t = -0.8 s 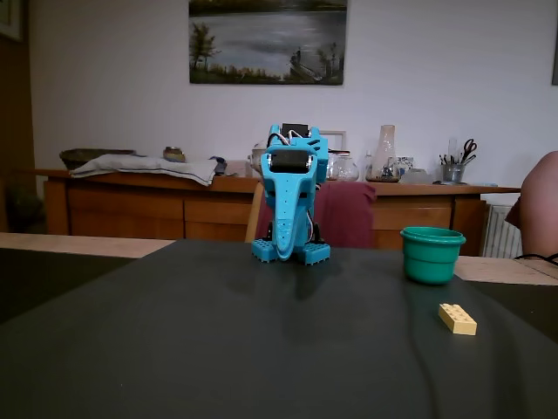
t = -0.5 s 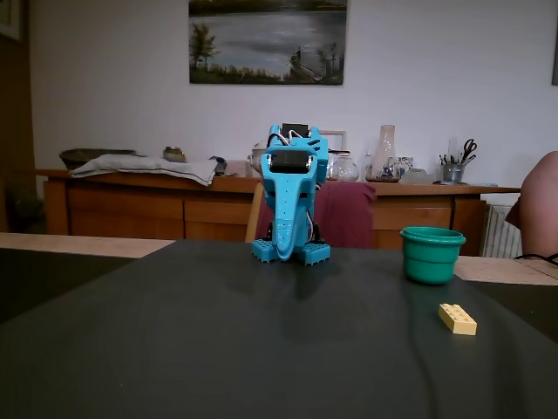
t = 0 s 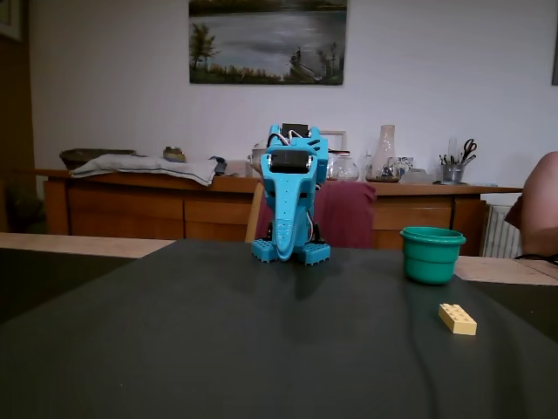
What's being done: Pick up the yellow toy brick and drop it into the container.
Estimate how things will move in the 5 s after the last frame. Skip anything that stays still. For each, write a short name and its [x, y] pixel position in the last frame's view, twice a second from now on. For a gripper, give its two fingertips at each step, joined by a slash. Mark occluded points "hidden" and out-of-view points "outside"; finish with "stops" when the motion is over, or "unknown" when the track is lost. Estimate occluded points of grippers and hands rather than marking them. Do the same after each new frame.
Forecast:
yellow toy brick: [457, 319] [457, 319] [457, 319] [457, 319] [457, 319] [457, 319] [457, 319] [457, 319] [457, 319] [457, 319] [456, 307]
gripper: [285, 253]/[285, 253] [285, 253]/[285, 253] [292, 252]/[292, 252] [354, 206]/[354, 206] [415, 227]/[415, 227] [450, 258]/[450, 258] [432, 287]/[471, 289] [431, 290]/[477, 292] [421, 317]/[471, 322] [429, 322]/[477, 327] [433, 321]/[444, 322]

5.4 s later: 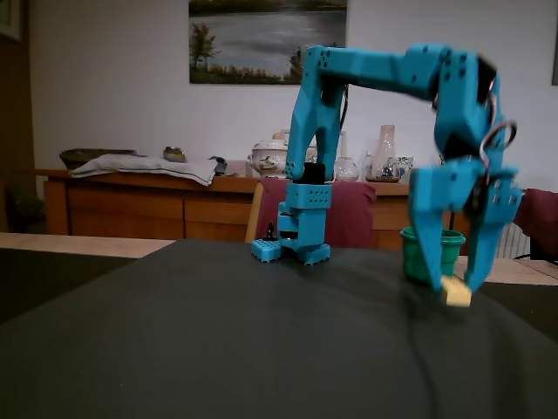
yellow toy brick: [454, 291] [486, 211] [478, 201] [460, 200] [442, 195] hidden hidden hidden hidden hidden hidden
gripper: [445, 292]/[456, 293] [476, 203]/[483, 202] [466, 208]/[473, 208] [437, 197]/[444, 197] [430, 198]/[438, 198] [431, 196]/[433, 196] [457, 110]/[458, 110] outside [276, 87]/[276, 87] [266, 185]/[266, 185] [264, 245]/[264, 245]

